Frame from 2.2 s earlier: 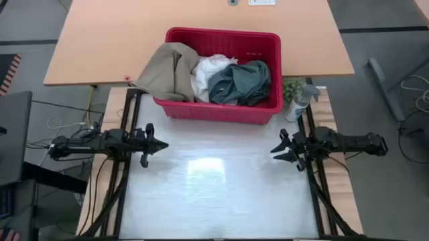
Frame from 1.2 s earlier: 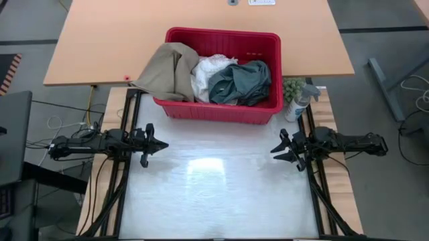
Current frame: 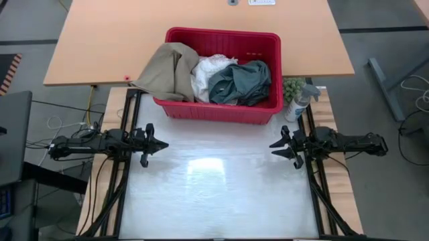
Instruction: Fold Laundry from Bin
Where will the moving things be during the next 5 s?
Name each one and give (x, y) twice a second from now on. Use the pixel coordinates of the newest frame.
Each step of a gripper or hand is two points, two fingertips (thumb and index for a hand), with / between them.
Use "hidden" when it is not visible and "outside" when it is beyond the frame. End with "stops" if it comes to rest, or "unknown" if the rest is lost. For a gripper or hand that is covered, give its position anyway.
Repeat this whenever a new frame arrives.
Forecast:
hand on the left: outside outside outside outside outside outside (143, 220)/(150, 197) (142, 229)/(150, 207) (140, 233)/(148, 212) (142, 233)/(150, 211) (145, 232)/(154, 209)
robot's left gripper: (168, 146)/(168, 146) (168, 146)/(168, 146) (157, 133)/(157, 134) (167, 105)/(168, 110) (191, 70)/(192, 76) (184, 49)/(186, 53) (181, 54)/(181, 58) (182, 55)/(181, 58) (181, 59)/(180, 63) (177, 63)/(176, 67) (180, 61)/(178, 65)
robot's right gripper: (271, 153)/(269, 147) (271, 153)/(269, 147) (275, 142)/(274, 136) (279, 135)/(278, 124) (275, 138)/(274, 127) (273, 140)/(272, 129) stops

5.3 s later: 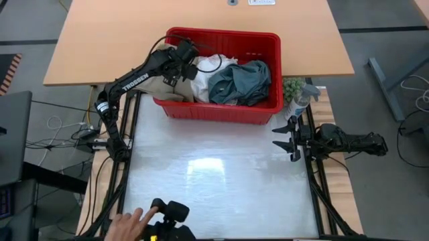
khaki shorts: (168, 74) (168, 74) (168, 74) (177, 68) (187, 107) (194, 135) (195, 145) (197, 155) (198, 161) stops
red plastic bin: (219, 75) (219, 75) (219, 75) (219, 75) (219, 75) (219, 75) (219, 75) (219, 75) (219, 74) (219, 72) (220, 65)
hand on the left: (147, 232)/(157, 208) (143, 217)/(152, 194) (145, 223)/(149, 200) outside outside outside outside outside outside outside outside
robot's left gripper: (182, 58)/(178, 66) (179, 52)/(175, 62) (177, 53)/(177, 54) (184, 39)/(184, 39) (182, 51)/(182, 51) (191, 129)/(191, 129) (199, 148)/(199, 148) (189, 140)/(190, 142) (187, 140)/(189, 149) (185, 139)/(188, 147) (184, 137)/(187, 145)
robot's right gripper: (272, 142)/(271, 131) (272, 142)/(271, 131) (272, 142)/(271, 131) (272, 141)/(271, 131) (272, 141)/(271, 131) (272, 141)/(271, 131) (269, 137)/(270, 127) (252, 133)/(255, 124) (234, 127)/(234, 127) (224, 111)/(224, 111) (222, 94)/(222, 94)

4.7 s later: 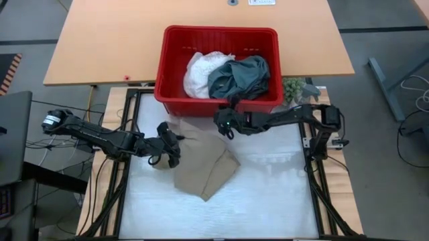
khaki shorts: (198, 160) (198, 159) (198, 159) (198, 158) (197, 157) (196, 156) (195, 154) (195, 153) stops
red plastic bin: (219, 71) (221, 60) (224, 52) stops
robot's left gripper: (185, 138)/(188, 146) (185, 137)/(187, 145) (184, 135)/(187, 144) (184, 134)/(187, 145) (180, 136)/(181, 151) (191, 174)/(186, 187) (210, 194)/(202, 202) (214, 183)/(209, 191) (209, 192)/(207, 195) (210, 184)/(205, 193) (211, 182)/(206, 192)
robot's right gripper: (221, 104)/(221, 104) (224, 88)/(224, 88) (228, 77)/(228, 77) (219, 89)/(220, 85) (232, 141)/(231, 130) (232, 178)/(228, 169) (235, 191)/(232, 180) (240, 200)/(237, 190) (245, 208)/(242, 197) stops

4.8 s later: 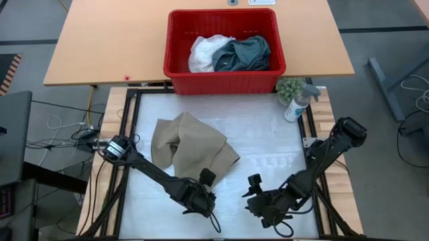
khaki shorts: (194, 151) (194, 150) (192, 143) (189, 141) (191, 146) (192, 151) (200, 149) (201, 144) (194, 151) (177, 145) (187, 134)
robot's left gripper: (211, 182)/(206, 192) (209, 181)/(205, 190) (206, 175)/(206, 175) (210, 165)/(210, 165) (212, 153)/(212, 153) (215, 136)/(215, 136) (202, 111)/(202, 111) (200, 116)/(200, 116) (172, 110)/(172, 110) (161, 104)/(161, 104) (168, 85)/(168, 85)
robot's right gripper: (245, 208)/(242, 197) (245, 208)/(242, 197) (244, 208)/(242, 196) (242, 201)/(241, 190) (226, 193)/(228, 182) (221, 194)/(223, 184) (233, 186)/(239, 177) (237, 185)/(243, 177) (235, 179)/(241, 172) (222, 182)/(229, 171) (210, 191)/(214, 177)

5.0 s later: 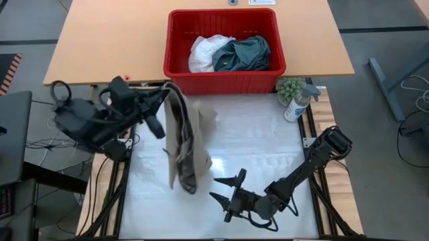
khaki shorts: (187, 134) (197, 125) (193, 121) (193, 120) (192, 118) (195, 131) (204, 157) (221, 148) (220, 162) (224, 185) (216, 209)
robot's left gripper: (168, 85)/(168, 85) (178, 81)/(178, 81) (173, 76)/(173, 76) (173, 76)/(173, 76) (175, 78)/(175, 78) (174, 100)/(174, 100) (171, 136)/(171, 136) (157, 122)/(157, 122) (135, 105)/(135, 105) (168, 194)/(168, 194) (162, 175)/(162, 175)
robot's right gripper: (210, 191)/(214, 177) (209, 174)/(217, 162) (213, 168)/(222, 157) (210, 157)/(219, 146) (212, 145)/(213, 143) (224, 155)/(224, 154) (244, 138)/(245, 137) (287, 109)/(288, 108) (296, 115)/(296, 114) (281, 173)/(281, 172) (280, 180)/(280, 179)

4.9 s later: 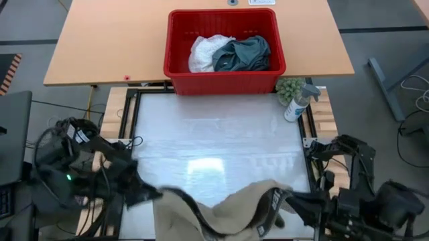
khaki shorts: (218, 218) (206, 173) (204, 166) (211, 172) (212, 182) (206, 196) (194, 177) (191, 171) (186, 159) (181, 157) (178, 157)
robot's left gripper: (163, 192)/(163, 192) (164, 154)/(164, 154) (160, 152)/(160, 152) (160, 145)/(160, 145) (159, 177)/(159, 177) (145, 166)/(145, 166) (142, 141)/(142, 141) (145, 128)/(145, 128) (139, 113)/(139, 113) (140, 112)/(145, 114) (161, 131)/(164, 139)
robot's right gripper: (284, 191)/(285, 190) (254, 139)/(255, 138) (268, 130)/(269, 130) (305, 132)/(304, 131) (262, 183)/(261, 182) (272, 167)/(272, 167) (249, 143)/(249, 143) (241, 131)/(242, 131) (240, 111)/(242, 110) (235, 124)/(239, 121) (237, 172)/(238, 164)

